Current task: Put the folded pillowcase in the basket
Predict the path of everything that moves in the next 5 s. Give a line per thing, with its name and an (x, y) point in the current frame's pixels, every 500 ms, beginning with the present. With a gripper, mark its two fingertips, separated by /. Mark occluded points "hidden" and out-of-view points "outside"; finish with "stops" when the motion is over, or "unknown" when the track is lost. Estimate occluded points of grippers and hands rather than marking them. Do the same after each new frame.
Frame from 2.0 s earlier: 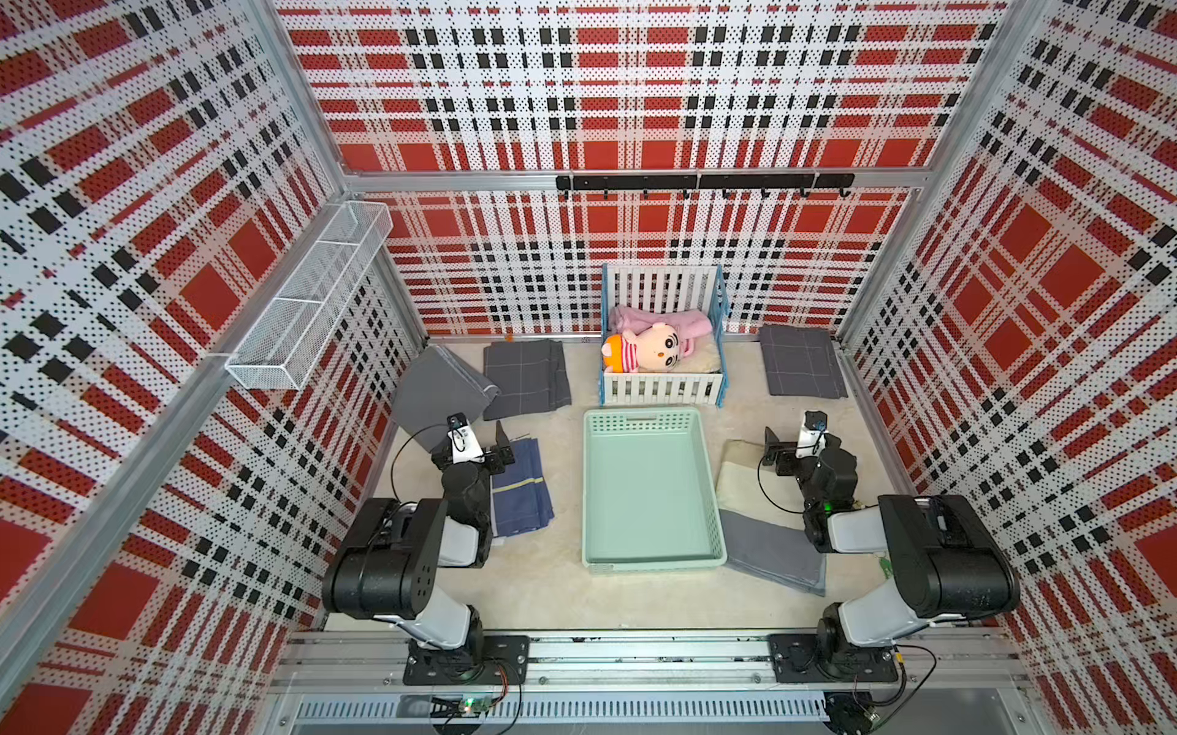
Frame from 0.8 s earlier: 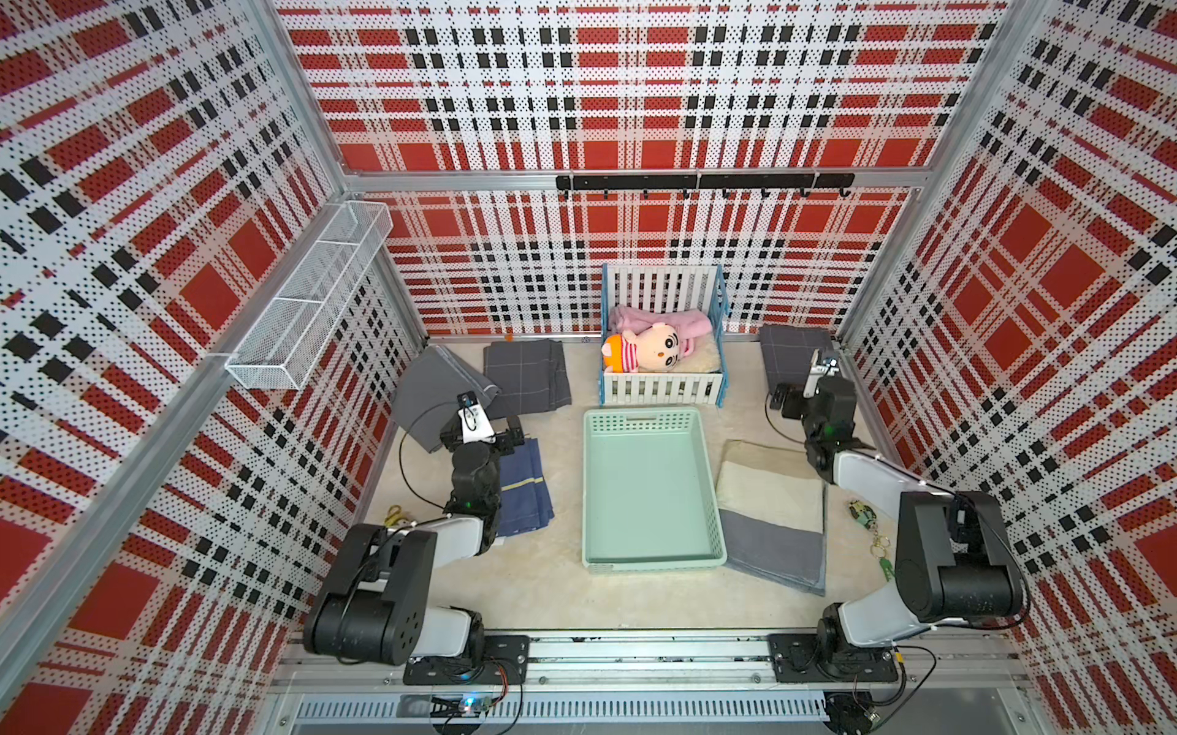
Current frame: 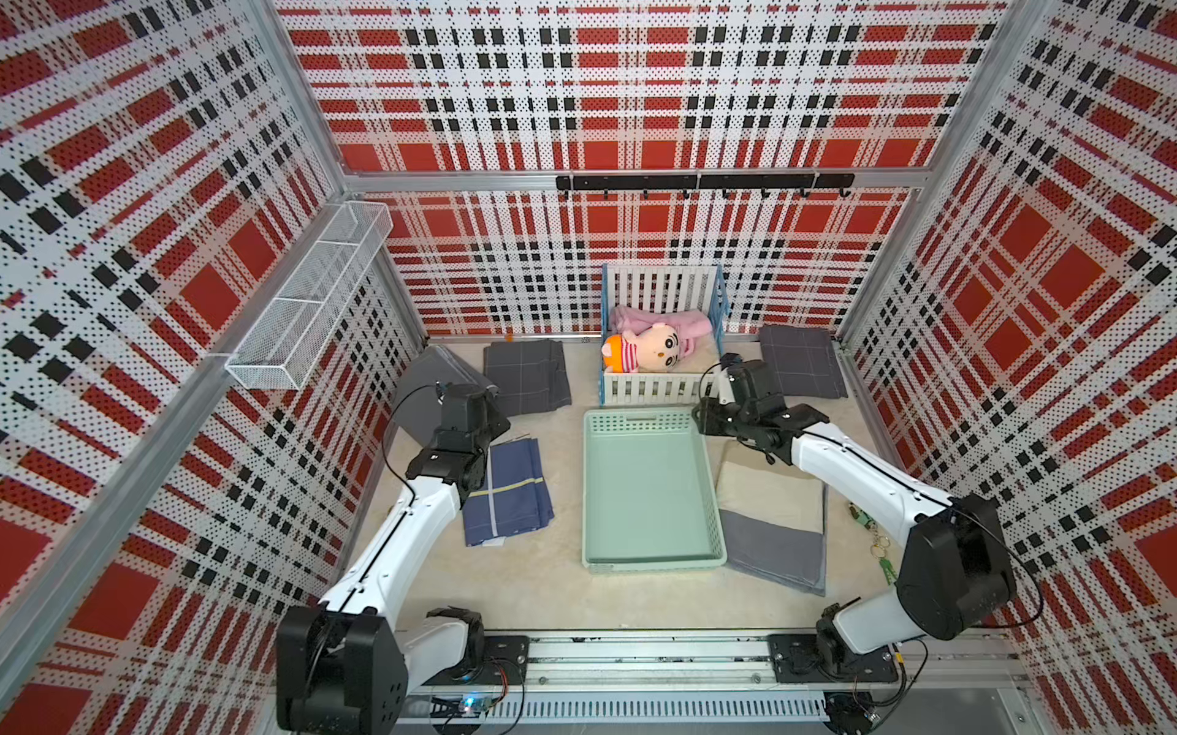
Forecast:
navy striped pillowcase: (508, 491) (508, 491) (509, 489) (519, 482) (518, 483) (516, 483) (516, 483) (518, 483) (524, 481) (533, 467) (545, 465)
robot's left gripper: (486, 411)/(486, 411) (473, 461)/(486, 448) (496, 482)/(508, 469) (502, 480)/(508, 466) (486, 469)/(492, 455) (460, 467)/(471, 449) (468, 473)/(482, 455) (475, 467)/(487, 452) (489, 465)/(489, 465) (503, 440)/(503, 440) (496, 441)/(496, 441)
robot's right gripper: (694, 413)/(709, 414) (606, 450)/(624, 442) (540, 453)/(561, 441) (545, 458)/(571, 447) (541, 480)/(569, 469) (542, 499)/(570, 488) (541, 502)/(565, 492) (539, 503)/(562, 493) (552, 497)/(552, 497) (560, 484)/(561, 484) (556, 478)/(556, 477)

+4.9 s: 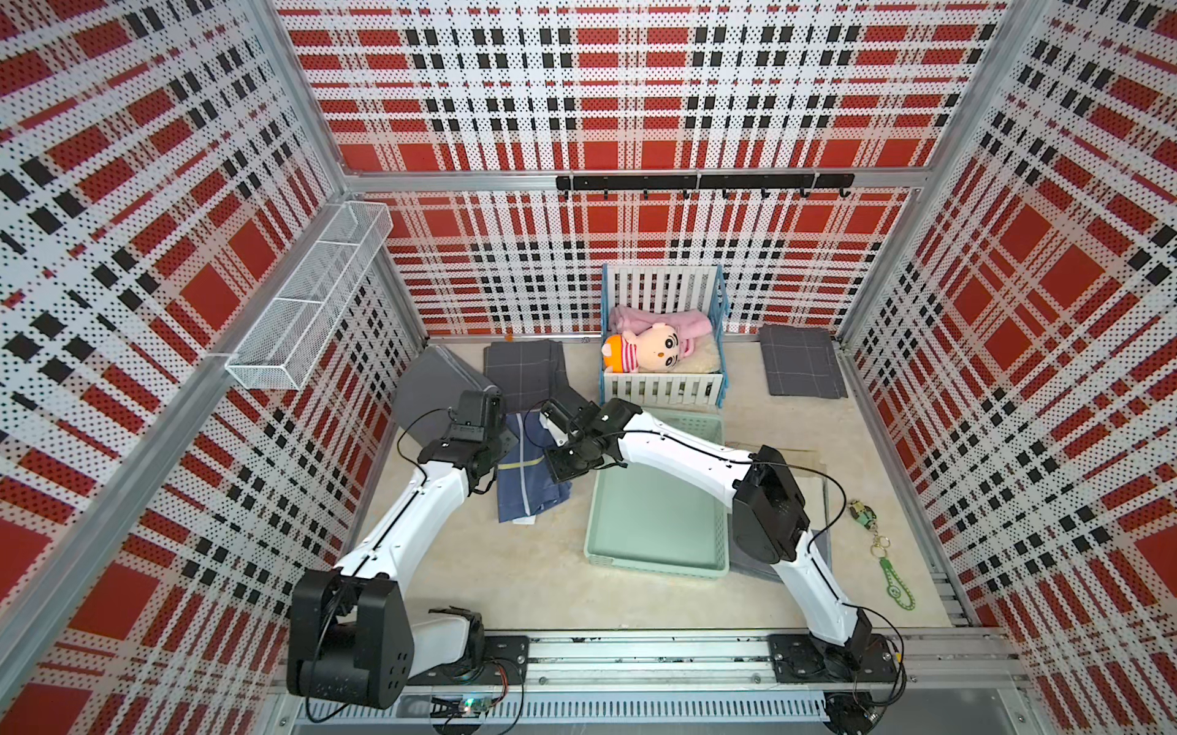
navy striped pillowcase: (532, 465) (597, 466) (625, 471) (620, 463) (646, 474) (675, 491) (675, 502) (673, 503) (640, 501) (599, 498) (566, 496)
mint green basket: (658, 491) (661, 492) (668, 496) (677, 500) (677, 500) (677, 500) (677, 500) (677, 500) (645, 498) (604, 495) (571, 493)
robot's left gripper: (497, 441)/(497, 441) (571, 420)/(572, 420) (644, 431)/(644, 431) (635, 411)/(635, 411) (666, 422)/(666, 422) (662, 451)/(662, 451) (639, 462)/(657, 454) (616, 447)/(642, 440) (620, 473)/(626, 472) (562, 475)/(564, 474) (492, 487)/(505, 484)
robot's right gripper: (553, 474)/(554, 474) (598, 485)/(599, 485) (658, 498)/(659, 498) (635, 481)/(636, 481) (680, 487)/(681, 487) (712, 511)/(712, 511) (694, 521)/(712, 524) (692, 481)/(719, 484) (707, 470)/(738, 473) (720, 474)/(751, 479) (710, 478)/(741, 484)

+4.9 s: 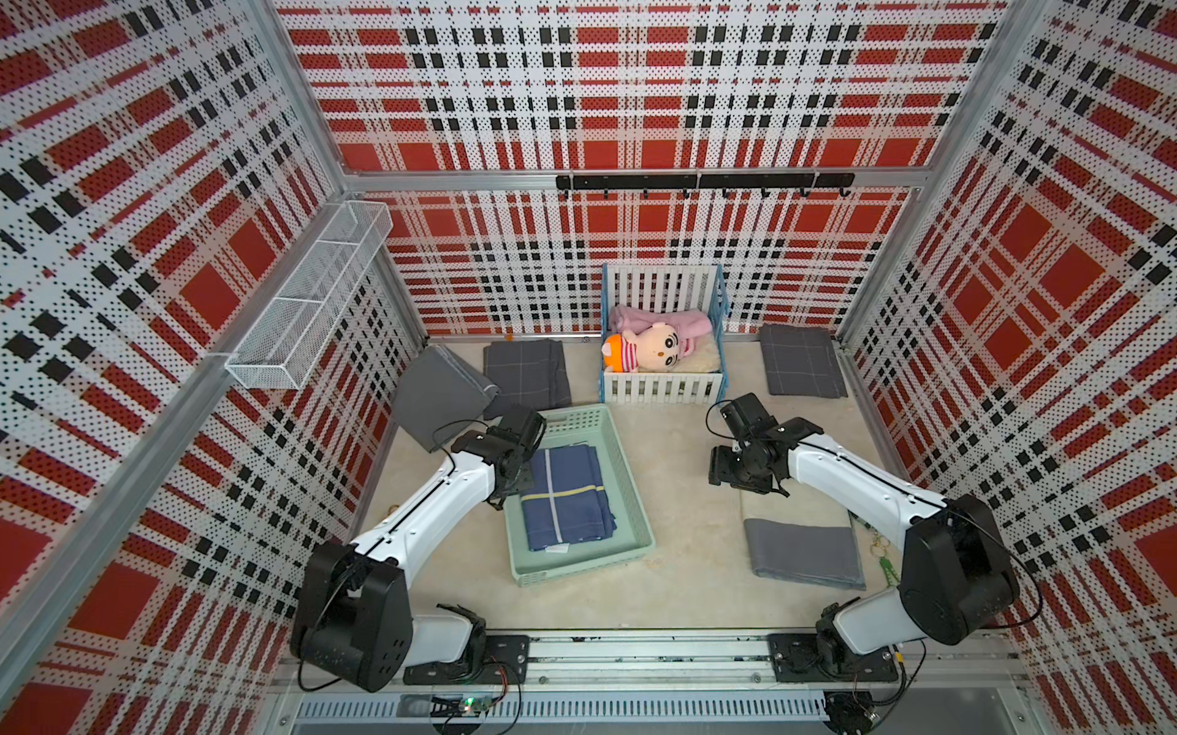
beige and grey pillowcase: (796, 514) (792, 513) (789, 511) (746, 498) (719, 489) (719, 489) (717, 489) (713, 490) (707, 464) (634, 468) (579, 488)
robot's left gripper: (500, 485)/(505, 484) (484, 467)/(505, 461) (586, 435)/(608, 432) (608, 423)/(629, 419) (642, 417)/(662, 413) (663, 448)/(682, 445) (674, 448)/(681, 447) (678, 448)/(679, 448) (705, 421)/(706, 421) (614, 415)/(614, 415) (535, 456)/(536, 456)
robot's right gripper: (711, 476)/(741, 482) (729, 487)/(762, 496) (745, 504)/(747, 504) (683, 482)/(684, 482) (694, 467)/(722, 474) (744, 485)/(778, 498) (741, 517)/(775, 531) (750, 531)/(752, 532) (739, 480)/(741, 481) (665, 458)/(666, 458) (598, 492)/(599, 492)

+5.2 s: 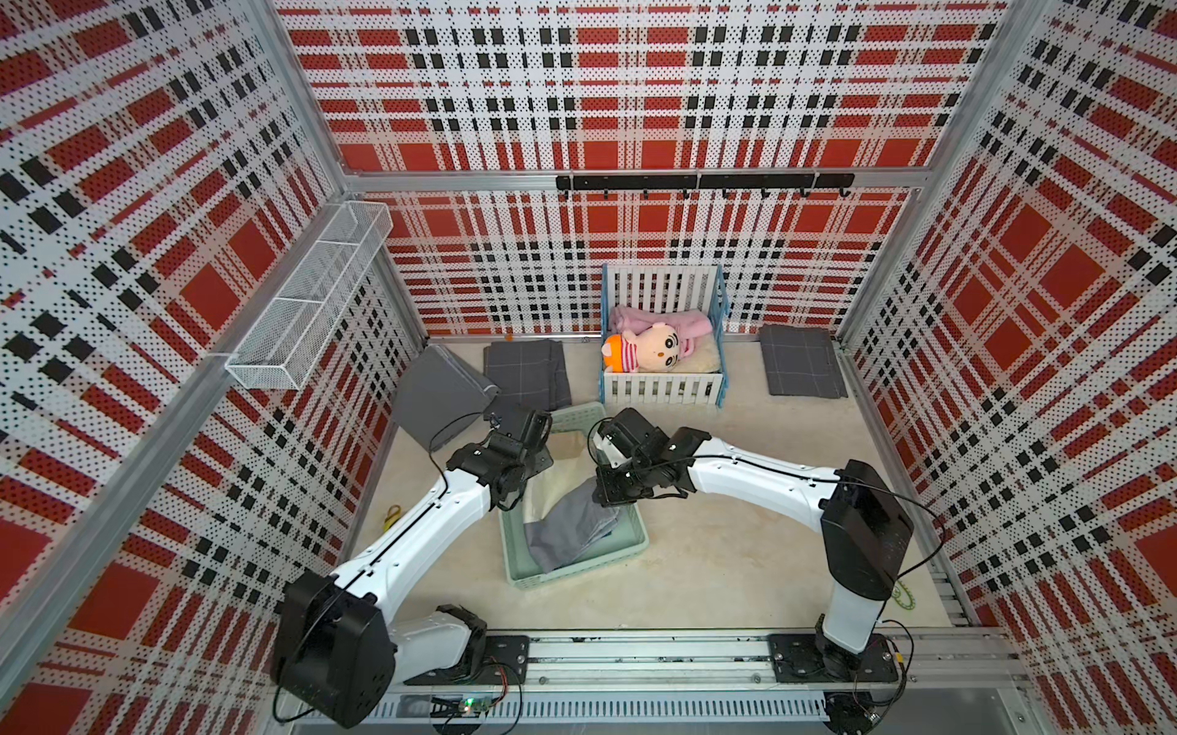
dark grey checked pillowcase: (802, 360) (802, 360) (802, 360) (802, 360) (802, 360) (802, 360) (800, 362) (800, 362) (797, 368) (775, 414) (735, 498)
robot's left gripper: (528, 457)/(529, 457) (520, 459)/(522, 458) (513, 454)/(539, 442) (599, 474)/(620, 468) (634, 476)/(642, 475) (640, 477)/(649, 475) (639, 468)/(649, 466) (635, 469)/(645, 466) (636, 465)/(646, 463) (636, 465)/(646, 463) (647, 462)/(657, 460)
robot's right gripper: (596, 499)/(597, 499) (596, 505)/(606, 504) (625, 476)/(651, 472) (751, 400)/(751, 400) (784, 365)/(785, 365) (783, 388)/(783, 388) (775, 421)/(775, 421) (789, 374)/(789, 374) (784, 384)/(785, 384) (754, 439)/(754, 439) (706, 531)/(706, 531)

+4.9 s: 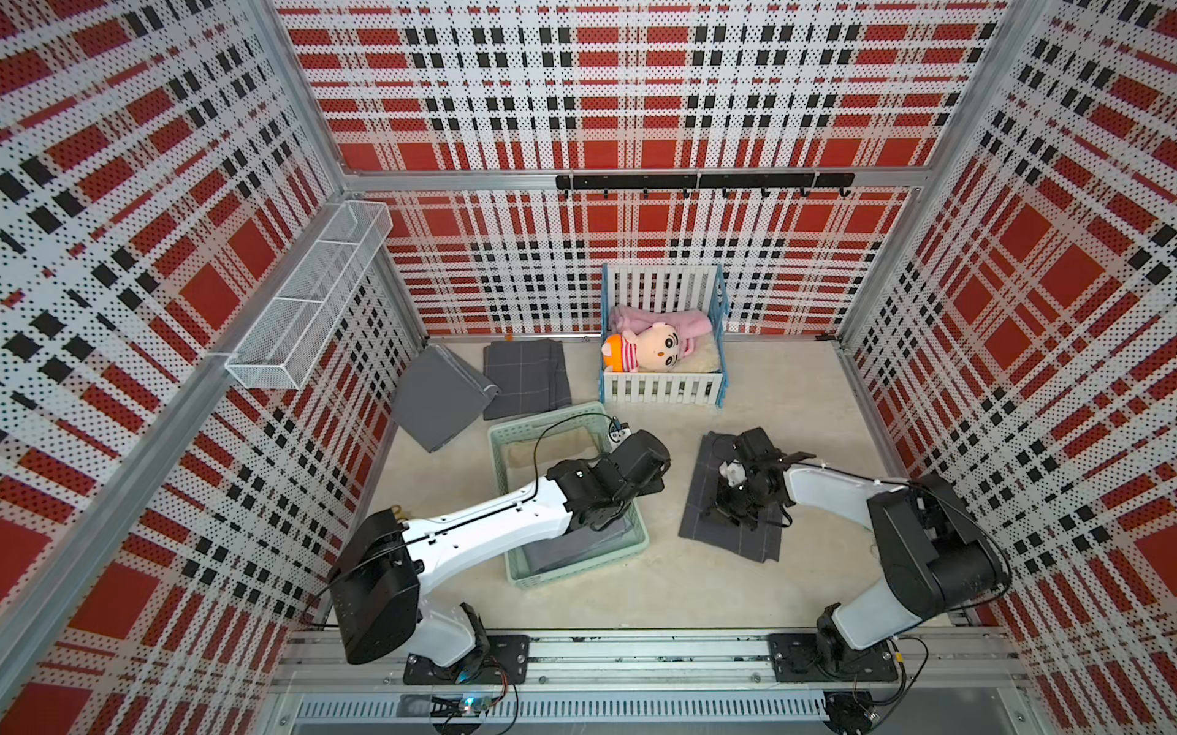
dark grey checked pillowcase: (734, 496) (741, 505) (741, 505) (741, 505) (722, 496) (717, 494) (698, 453) (611, 471) (566, 496) stops
robot's left gripper: (641, 466)/(651, 464) (689, 446)/(708, 444) (685, 452)/(705, 449) (702, 468)/(706, 467) (679, 460)/(680, 460) (682, 462)/(683, 462) (703, 424)/(704, 424) (582, 430)/(583, 429) (512, 476)/(512, 476) (513, 471)/(518, 469) (486, 451)/(514, 431)
robot's right gripper: (705, 520)/(705, 520) (721, 508)/(736, 514) (749, 503)/(768, 513) (755, 509)/(777, 519) (757, 521)/(784, 534) (752, 527)/(752, 527) (726, 474)/(728, 475) (621, 479)/(623, 479) (595, 497)/(597, 497) (597, 508)/(603, 508) (601, 490)/(622, 487)

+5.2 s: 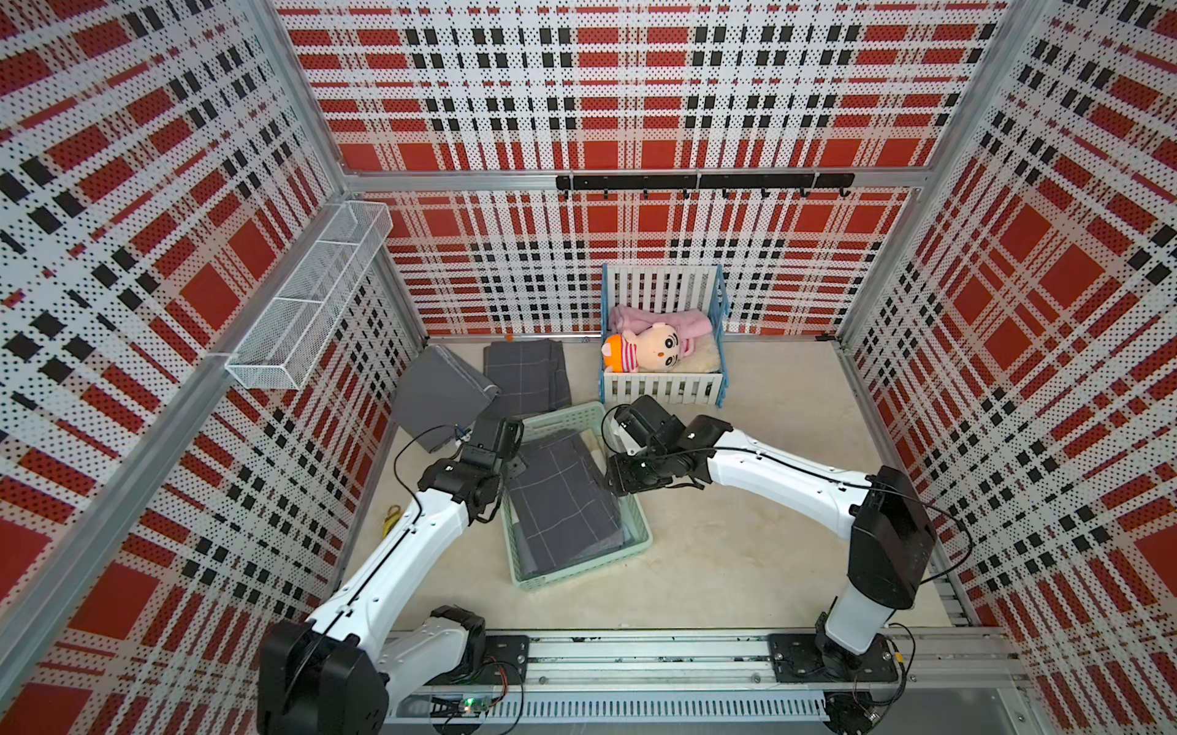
mint green basket: (570, 494) (584, 494) (624, 492) (706, 483) (732, 487) stops
beige and grey pillowcase: (572, 500) (586, 499) (625, 496) (705, 490) (728, 494) stops
dark grey checked pillowcase: (566, 500) (580, 498) (619, 494) (698, 488) (725, 492) stops
dark grey checked pillowcase: (526, 377) (526, 377) (526, 377) (526, 377) (526, 377) (526, 377) (526, 377) (526, 377) (526, 377) (528, 377) (566, 439)
robot's left gripper: (484, 475)/(512, 454) (508, 527)/(515, 522) (559, 527)/(562, 526) (654, 494)/(656, 493) (648, 493)/(676, 489) (574, 418)/(586, 413) (552, 405)/(552, 405) (557, 418)/(558, 418) (554, 402)/(554, 402) (537, 404)/(538, 404) (587, 467)/(587, 467)
robot's right gripper: (605, 486)/(626, 482) (609, 483)/(630, 479) (639, 460)/(659, 459) (677, 432)/(697, 433) (684, 435)/(705, 437) (683, 444)/(683, 444) (673, 447)/(673, 447) stops

